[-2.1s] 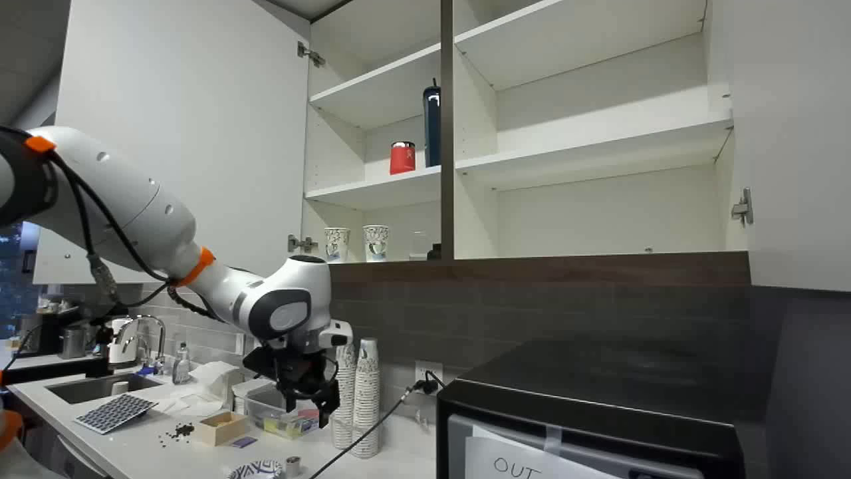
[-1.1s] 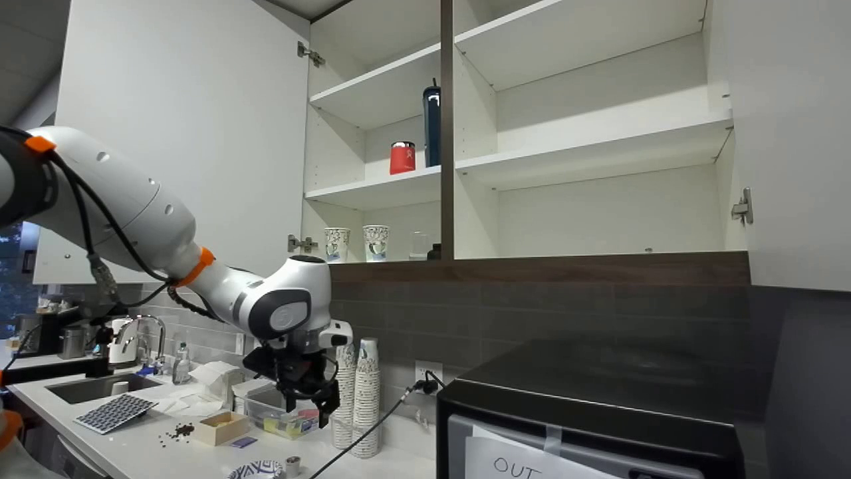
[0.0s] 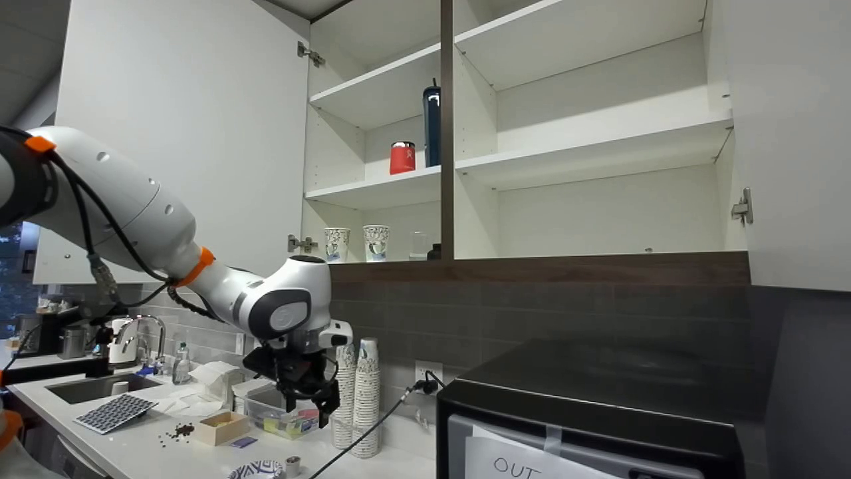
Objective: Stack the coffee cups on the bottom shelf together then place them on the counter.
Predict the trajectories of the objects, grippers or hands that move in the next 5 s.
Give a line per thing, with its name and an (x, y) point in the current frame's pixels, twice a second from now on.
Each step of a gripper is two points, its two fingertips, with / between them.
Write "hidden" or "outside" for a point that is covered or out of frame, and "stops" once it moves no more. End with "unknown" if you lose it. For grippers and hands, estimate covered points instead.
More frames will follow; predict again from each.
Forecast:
gripper: (323, 425)/(292, 411) (314, 404)/(283, 395) (315, 395)/(284, 387) (321, 366)/(292, 356) (324, 303)/(295, 294) (309, 271)/(280, 261) (310, 265)/(281, 255) (327, 237)/(305, 226) (336, 228)/(316, 219) (333, 231)/(314, 222) (326, 230)/(308, 220)

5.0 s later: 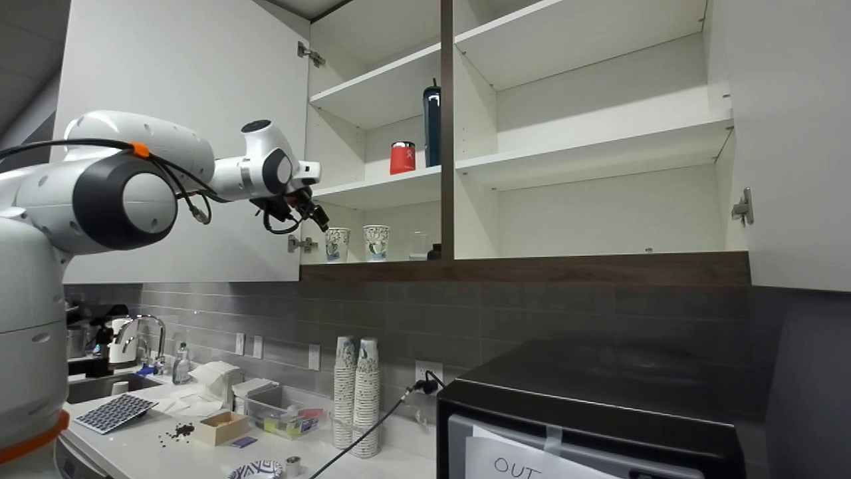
patterned paper coffee cup: (336, 245) (336, 245) (336, 245) (335, 245) (332, 243) (335, 231) (336, 221) (330, 223) (332, 217) (349, 211) (363, 210)
gripper: (326, 230)/(308, 220) (336, 232)/(321, 223) (339, 231)/(325, 222) (342, 233)/(333, 228) (344, 231)/(343, 230) (351, 224)/(350, 223) (349, 210)/(348, 210) (340, 214)/(339, 214) (331, 200)/(330, 200) (341, 191)/(340, 191) (355, 186)/(354, 187)

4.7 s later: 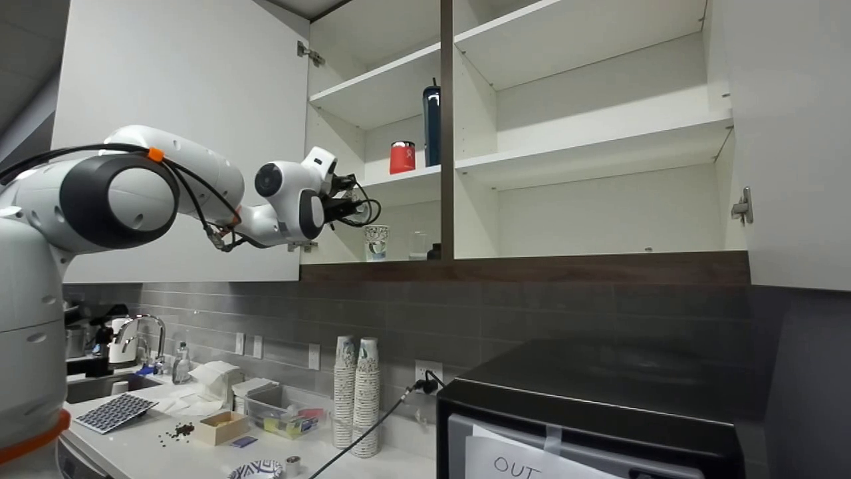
patterned paper coffee cup: (359, 210) (366, 210) (366, 212) (361, 219) (351, 222) (364, 226) (373, 236) stops
gripper: (350, 188)/(349, 188) (355, 187)/(355, 187) (362, 193)/(361, 193) (357, 196)/(356, 196) (356, 199)/(355, 199) (367, 202)/(365, 202) (375, 205)/(361, 207) (379, 203)/(358, 205) (377, 208)/(358, 208) (378, 218)/(363, 214) (382, 225)/(368, 219)

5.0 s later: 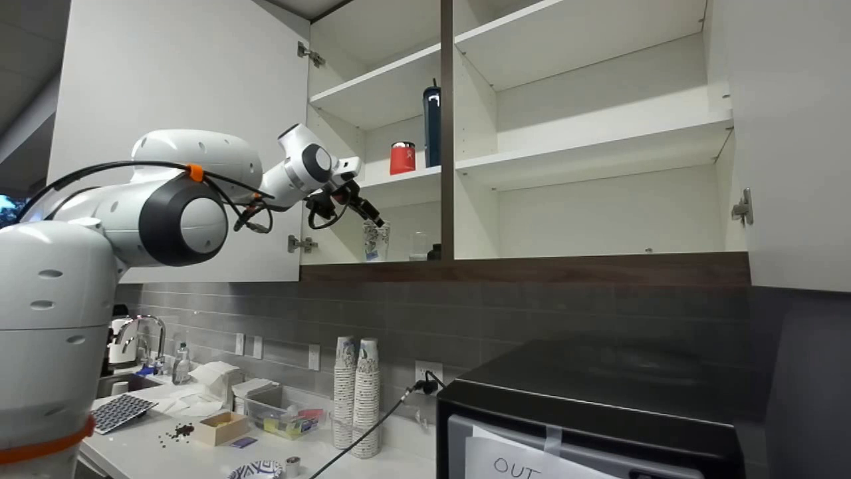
patterned paper coffee cup: (376, 237) (376, 238) (370, 233) (363, 227) (353, 229) (334, 253) (326, 263) (324, 274) (323, 310) (327, 342) (334, 360)
patterned paper coffee cup: (376, 242) (376, 242) (370, 237) (363, 232) (352, 234) (332, 258) (326, 270) (324, 281) (322, 317) (325, 350) (332, 368)
gripper: (382, 225)/(368, 219) (381, 228)/(374, 224) (380, 224)/(380, 223) (380, 219)/(380, 219) (368, 214)/(367, 214) (351, 237)/(349, 237) (341, 253)/(340, 253) (342, 253)/(340, 253) (345, 301)/(344, 300) (348, 328)/(346, 328) (349, 355)/(348, 355)

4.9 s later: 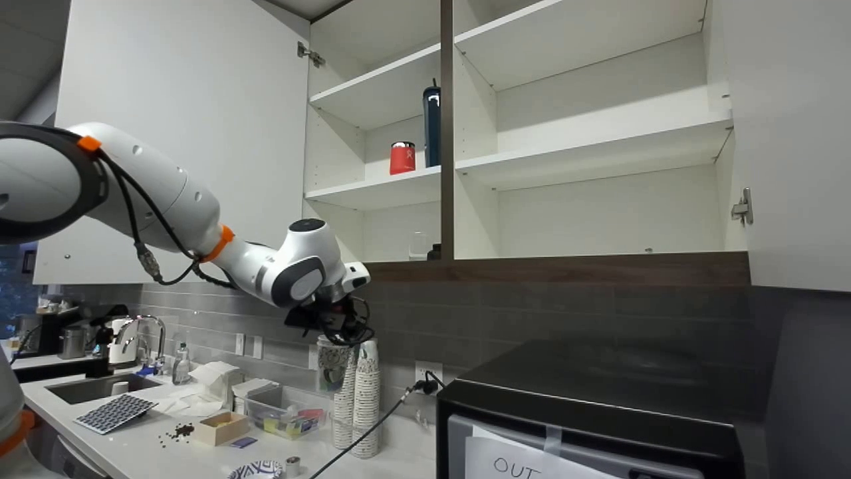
patterned paper coffee cup: (332, 359) (337, 363) (344, 372) (356, 390) (368, 406) (376, 416) (381, 432) (389, 459) (398, 472) (403, 476) (404, 478)
patterned paper coffee cup: (331, 367) (335, 371) (343, 380) (354, 397) (367, 412) (375, 423) (380, 439) (389, 466) (396, 476) hidden hidden
gripper: (352, 346)/(350, 345) (350, 352)/(349, 352) (363, 356)/(362, 356) (367, 383)/(366, 383) (385, 387)/(384, 386) (396, 402)/(395, 401) (397, 421)/(395, 421) (404, 440)/(403, 439) (414, 448)/(413, 448) (419, 455)/(418, 454) (429, 459)/(414, 455)

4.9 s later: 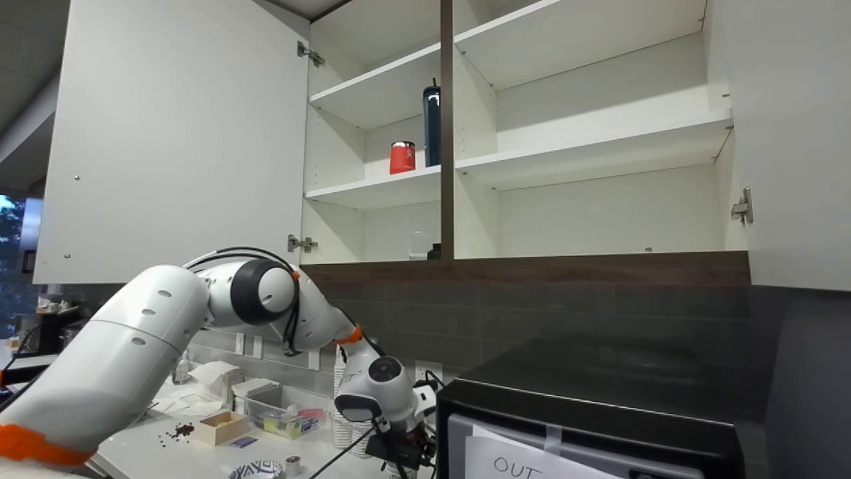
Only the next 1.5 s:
gripper: (427, 459)/(415, 455) (436, 462)/(409, 452) (416, 465)/(387, 451) (395, 459)/(365, 444)

